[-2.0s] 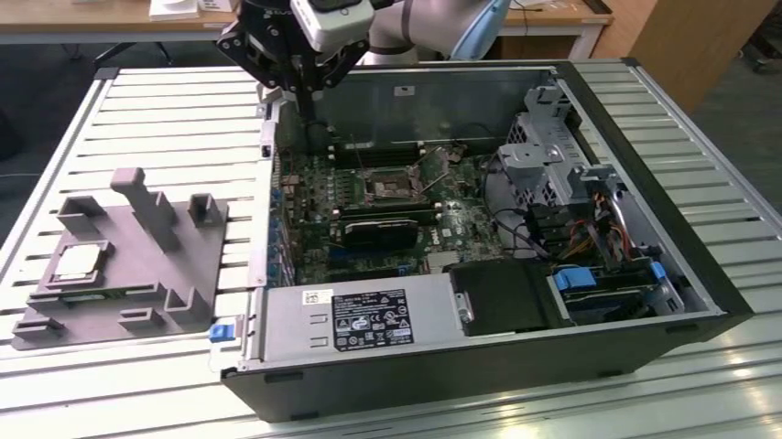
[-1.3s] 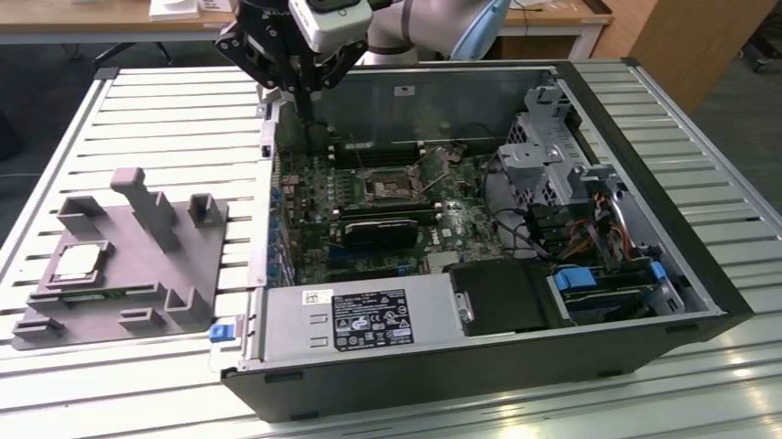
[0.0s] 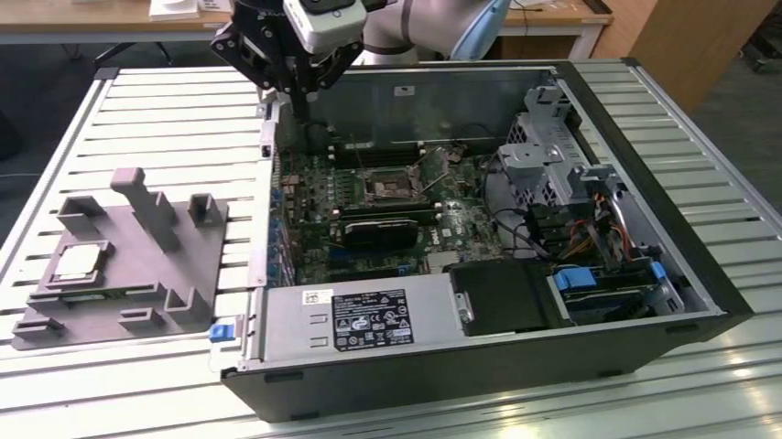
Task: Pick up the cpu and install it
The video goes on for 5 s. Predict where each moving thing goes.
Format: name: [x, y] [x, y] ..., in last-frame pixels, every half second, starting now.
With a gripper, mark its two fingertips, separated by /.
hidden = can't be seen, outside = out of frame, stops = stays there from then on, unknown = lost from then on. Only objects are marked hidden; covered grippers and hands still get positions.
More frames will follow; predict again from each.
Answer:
gripper: [306, 133]/[306, 133] [304, 134]/[304, 134] [303, 134]/[302, 134] [301, 134]/[301, 134] [300, 135]/[299, 135] [298, 135]/[297, 135] [296, 136]/[296, 136] [295, 136]/[294, 136] stops

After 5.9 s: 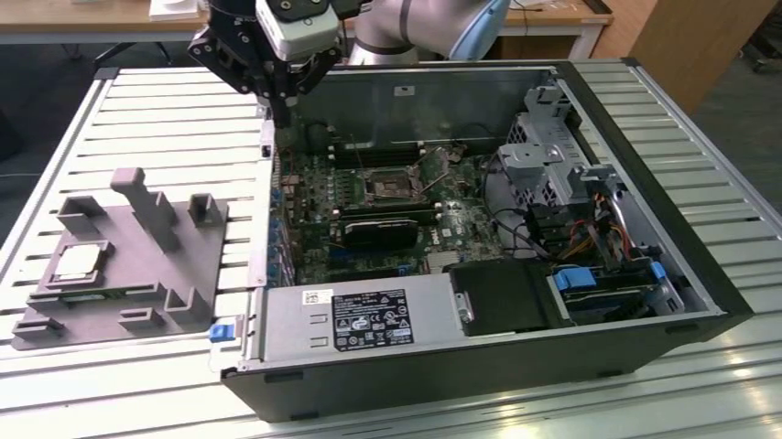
gripper: [287, 138]/[287, 138] [286, 138]/[285, 138] [284, 138]/[284, 138] [282, 139]/[282, 139] [280, 139]/[280, 139] [278, 139]/[278, 139] [277, 140]/[276, 140] [275, 140]/[274, 140] stops

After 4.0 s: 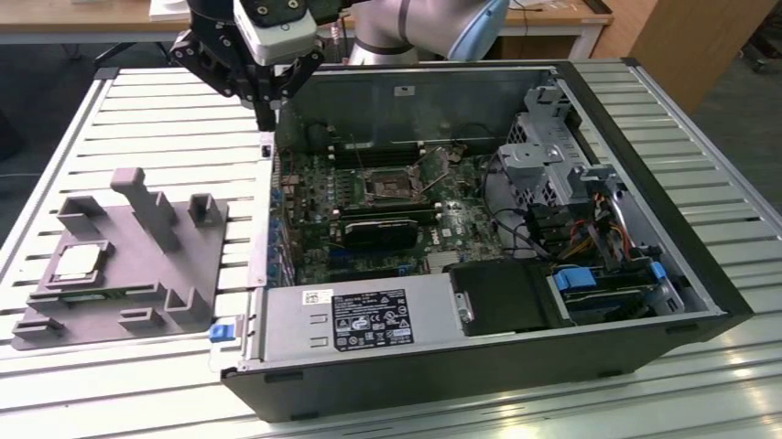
gripper: [273, 141]/[272, 141] [271, 141]/[270, 141] [269, 141]/[269, 141] [267, 142]/[267, 142] [265, 142]/[265, 142] [264, 143]/[263, 143] [262, 143]/[261, 143] [260, 143]/[259, 143] stops

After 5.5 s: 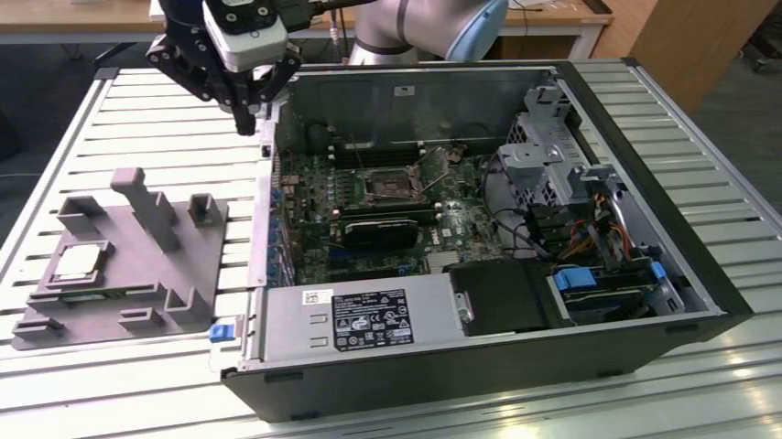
gripper: [253, 145]/[252, 145] [251, 145]/[250, 145] [249, 146]/[248, 146] [247, 146]/[246, 146] [245, 146]/[244, 146] [243, 147]/[242, 147] [241, 147]/[241, 147] [239, 147]/[239, 147] stops

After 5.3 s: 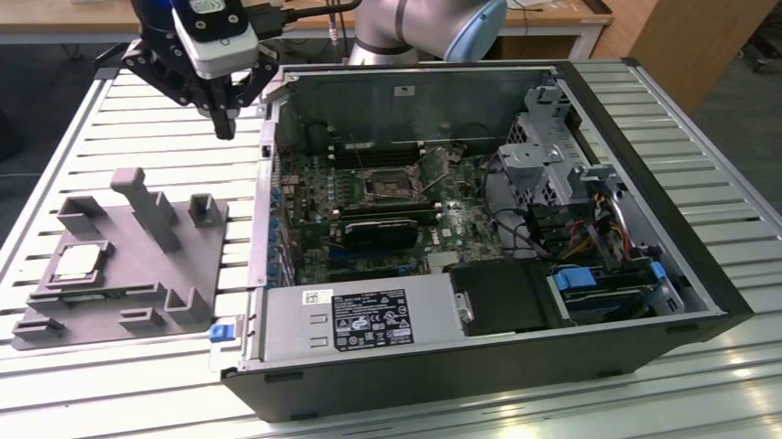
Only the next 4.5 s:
gripper: [233, 149]/[233, 149] [232, 149]/[231, 149] [230, 150]/[229, 150] [228, 150]/[227, 150] [226, 151]/[226, 151] [224, 151]/[224, 151] [222, 152]/[222, 152] stops

